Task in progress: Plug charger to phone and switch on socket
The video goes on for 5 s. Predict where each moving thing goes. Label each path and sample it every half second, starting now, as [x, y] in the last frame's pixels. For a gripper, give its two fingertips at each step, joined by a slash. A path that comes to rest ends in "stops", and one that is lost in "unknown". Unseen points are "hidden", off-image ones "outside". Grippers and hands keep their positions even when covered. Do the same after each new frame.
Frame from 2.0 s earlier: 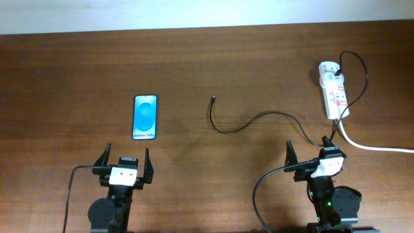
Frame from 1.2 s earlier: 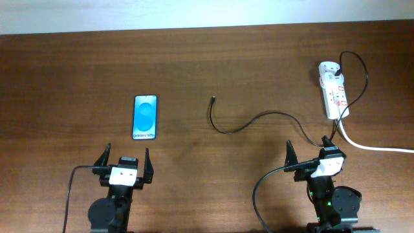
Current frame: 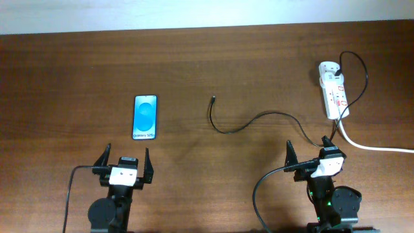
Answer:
robot's left gripper: [110, 146]/[146, 149] [110, 146]/[146, 149] [108, 144]/[144, 147] [107, 141]/[145, 145] [118, 95]/[155, 109] [136, 89]/[166, 101] [122, 97]/[154, 95] [129, 104]/[158, 103] [129, 113]/[156, 113] [132, 117]/[159, 116] [134, 117]/[156, 117]
robot's right gripper: [289, 141]/[323, 137] [289, 141]/[323, 137] [289, 141]/[323, 137] [289, 141]/[323, 137] [289, 141]/[323, 137] [293, 139]/[327, 136] [293, 102]/[328, 101] [277, 99]/[307, 98] stops

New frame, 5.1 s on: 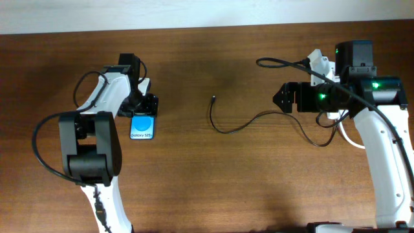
blue-screen smartphone: [143, 118] [153, 107] [168, 102] [183, 97] [199, 91] [195, 97] [189, 100] [193, 101] [199, 101] [211, 88] [229, 64]
robot's left gripper: [134, 118]/[156, 117] [143, 105]/[164, 102] [162, 103]/[177, 87] [180, 103]/[189, 81] [195, 104]/[200, 78] [186, 110]/[194, 87] [183, 110]/[190, 88] [193, 111]/[201, 89] [193, 111]/[201, 88] [189, 105]/[198, 75] [199, 65]/[202, 46]
robot's right gripper: [275, 100]/[304, 99] [275, 99]/[304, 99] [275, 97]/[304, 98] [275, 96]/[304, 96] [275, 95]/[304, 96] [260, 78]/[286, 86] [194, 98]/[212, 106] [192, 100]/[201, 104] [198, 100]/[199, 101] [212, 94]/[213, 94] [254, 51]/[254, 51]

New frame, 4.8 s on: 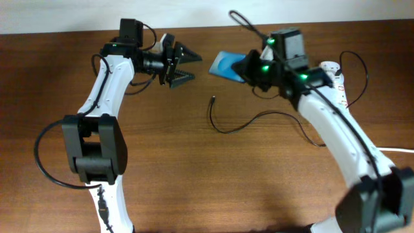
blue-screen smartphone: [232, 67] [226, 58] [221, 51] [218, 54] [217, 51] [212, 48] [193, 47] [170, 46] [161, 45] [157, 45] [157, 45]
robot's left gripper: [195, 75]/[201, 57] [201, 64]/[201, 45] [201, 52]/[204, 31] [210, 44]/[213, 31] [217, 42]/[218, 36] [217, 40]/[217, 40] [189, 37]/[189, 37] [158, 35]/[158, 35] stops
robot's right gripper: [236, 65]/[236, 65] [244, 51]/[244, 51] [224, 53]/[224, 53] [219, 55]/[219, 55] [218, 53]/[218, 53] [218, 48]/[217, 54] [242, 50]/[253, 72] [238, 71]/[263, 82] [210, 93]/[223, 97] [211, 102]/[218, 105] [209, 104]/[210, 105]

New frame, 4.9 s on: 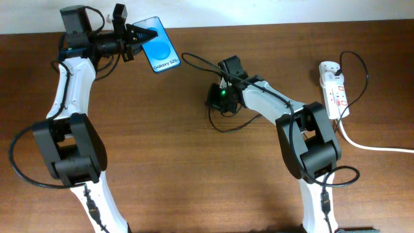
blue-screen smartphone: [157, 45] [157, 46] [169, 50] [179, 53] [185, 54] [188, 54] [188, 54] [188, 54] [185, 50] [183, 48] [188, 49]
black charger cable: [293, 117] [294, 113] [284, 113] [278, 114] [278, 113] stops
robot's left gripper: [156, 35]/[156, 35] [157, 36]/[157, 36] [175, 40]/[175, 40] [183, 43]/[183, 43] [190, 45]/[190, 44] [190, 44]/[190, 44] [190, 44]/[190, 43] [190, 44]/[190, 43] [184, 37]/[184, 37] [185, 37]/[185, 37] [191, 39]/[191, 38]
robot's right gripper: [206, 103]/[211, 105] [216, 84]/[217, 84] [226, 96]/[226, 96] [192, 105]/[193, 105] [194, 98]/[194, 98] [196, 97]/[196, 97] [196, 96]/[196, 96] [195, 96]/[196, 96] [198, 85]/[198, 85] [198, 89]/[198, 89] [193, 94]/[193, 94]

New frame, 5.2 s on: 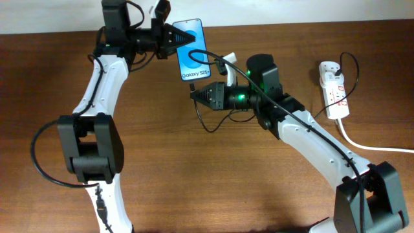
blue-screen smartphone: [191, 50] [183, 47] [185, 47] [185, 47] [188, 48] [191, 48] [197, 56] [195, 75] [190, 103] [190, 107] [190, 109]
black charger cable: [278, 111] [277, 110] [277, 109] [277, 109] [279, 109] [281, 109] [282, 113] [279, 129] [275, 133] stops
robot's left gripper: [194, 39]/[194, 39] [183, 36]/[183, 36] [187, 37]/[187, 37] [187, 37]/[187, 37] [188, 37]/[188, 37] [194, 38]/[194, 38] [199, 41]/[199, 41] [197, 67]/[197, 67] [195, 97]/[195, 97] [194, 103]/[194, 103] [194, 102]/[195, 102]
robot's right gripper: [193, 95]/[193, 95] [190, 95]/[190, 95] [191, 93]/[191, 93] [193, 91]/[194, 91] [195, 90]/[195, 90] [200, 90]/[200, 90] [206, 85]/[215, 86] [227, 83]/[239, 86] [230, 88]/[250, 92] [227, 91]/[248, 93] [228, 92]/[250, 95]

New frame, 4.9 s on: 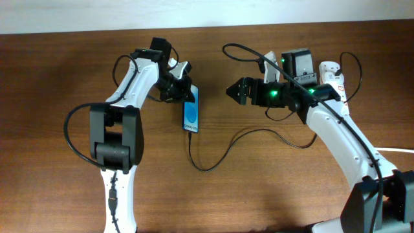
robot's left gripper: [193, 101]/[194, 101] [188, 106]/[195, 104] [168, 102]/[183, 101] [113, 35]/[144, 31] [108, 35]/[142, 31] stops
robot's right gripper: [228, 92]/[250, 95] [228, 92]/[250, 95] [228, 92]/[250, 95] [284, 57]/[316, 62] [412, 64]/outside [366, 79]/[385, 97] [343, 87]/[365, 102] [342, 87]/[363, 103] [340, 88]/[361, 105] [352, 85]/[374, 103] [387, 39]/outside

